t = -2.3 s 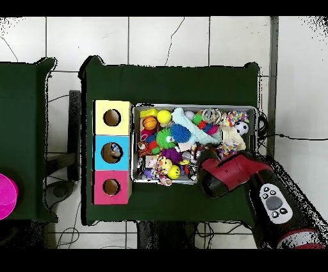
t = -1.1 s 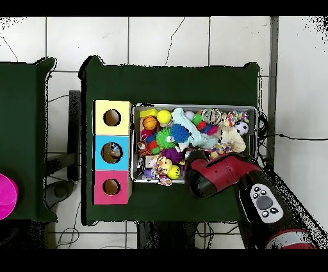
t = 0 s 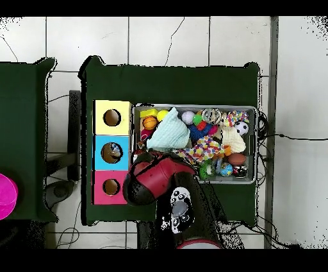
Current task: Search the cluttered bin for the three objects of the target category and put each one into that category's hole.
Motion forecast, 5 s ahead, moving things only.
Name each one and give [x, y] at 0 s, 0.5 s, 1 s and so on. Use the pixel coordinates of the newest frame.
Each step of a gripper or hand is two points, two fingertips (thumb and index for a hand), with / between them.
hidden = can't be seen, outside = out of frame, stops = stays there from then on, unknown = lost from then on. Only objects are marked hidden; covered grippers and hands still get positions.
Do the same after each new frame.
polka-dot cloth: [196, 151] [196, 151] [196, 150] [196, 150] [197, 150] [198, 151] [200, 152] [203, 152] [202, 152] [183, 155] [168, 156]
gripper: [150, 146]/[152, 146] [154, 143]/[164, 144] [180, 142]/[191, 145] [201, 144]/[211, 149] [200, 149]/[210, 153] [195, 154]/[205, 157] [191, 160]/[201, 161] [198, 158]/[200, 159] [198, 158]/[198, 158] [175, 156]/[175, 156] [154, 158]/[154, 158]

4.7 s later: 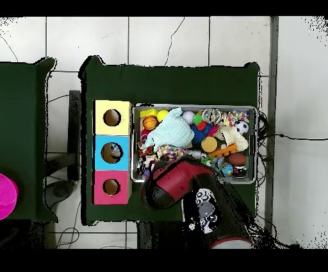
polka-dot cloth: [171, 156] [165, 156] [166, 156] [176, 156] [181, 157] stops
human hand: outside outside outside outside outside outside outside [10, 62]/[14, 68] [1, 167]/[5, 172] outside outside
gripper: [167, 156]/[167, 156] [152, 158]/[152, 158] [152, 158]/[162, 158] [170, 151]/[181, 154] [183, 154]/[193, 160] [185, 149]/[195, 154] [194, 154]/[204, 159] [203, 168]/[213, 173] [202, 171]/[212, 174] [192, 170]/[202, 171] [198, 172]/[208, 174]

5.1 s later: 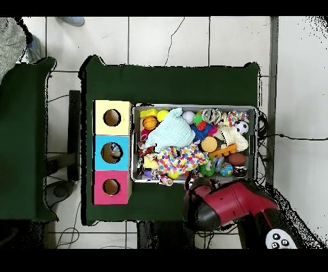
purple bowl: hidden hidden [0, 122] [0, 127] [1, 131] [1, 131] [1, 132] [1, 133] [1, 133] hidden [1, 133]
gripper: [198, 172]/[208, 174] [212, 178]/[222, 180] [209, 185]/[219, 185] [207, 188]/[217, 187] [210, 188]/[220, 187] [215, 187]/[225, 187] [219, 186]/[229, 187] [225, 184]/[235, 185] [226, 174]/[236, 175] [218, 168]/[229, 169] [212, 165]/[222, 165]

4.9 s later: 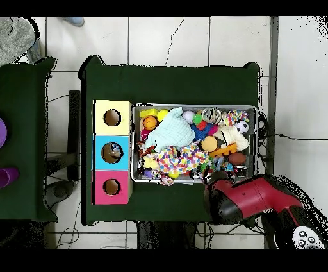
human hand: outside [0, 82]/[1, 88] [4, 65]/[6, 73] [3, 55]/[8, 61] outside outside outside outside outside outside outside
gripper: [213, 166]/[224, 166] [212, 163]/[222, 163] [213, 160]/[223, 161] [214, 156]/[224, 157] [216, 152]/[226, 152] [215, 149]/[225, 150] [211, 147]/[221, 148] [211, 148]/[221, 148] [219, 151]/[229, 151] [223, 154]/[233, 154] [221, 157]/[231, 156]

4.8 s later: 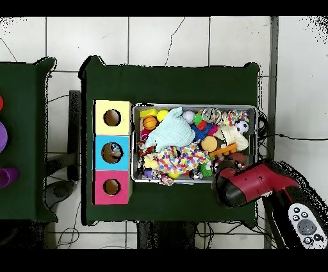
gripper: [221, 156]/[231, 156] [220, 158]/[230, 157] [218, 158]/[228, 157] [217, 158]/[227, 158] [216, 159]/[225, 158] [213, 161]/[222, 160] [215, 161]/[216, 161] [216, 161]/[217, 161] [222, 165]/[223, 166] [229, 173]/[230, 174] [225, 172]/[226, 172]

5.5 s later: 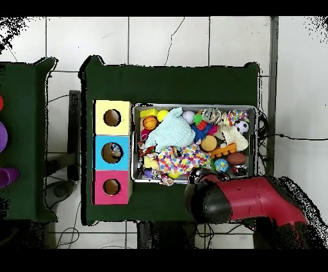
gripper: [207, 169]/[208, 169] [181, 166]/[182, 166] [153, 168]/[154, 168] [129, 175]/[130, 175] [121, 177]/[122, 176] [118, 171]/[119, 171] [113, 163]/[114, 163] [110, 154]/[111, 154] [114, 152]/[115, 152] [119, 155]/[120, 155] [114, 156]/[115, 156]

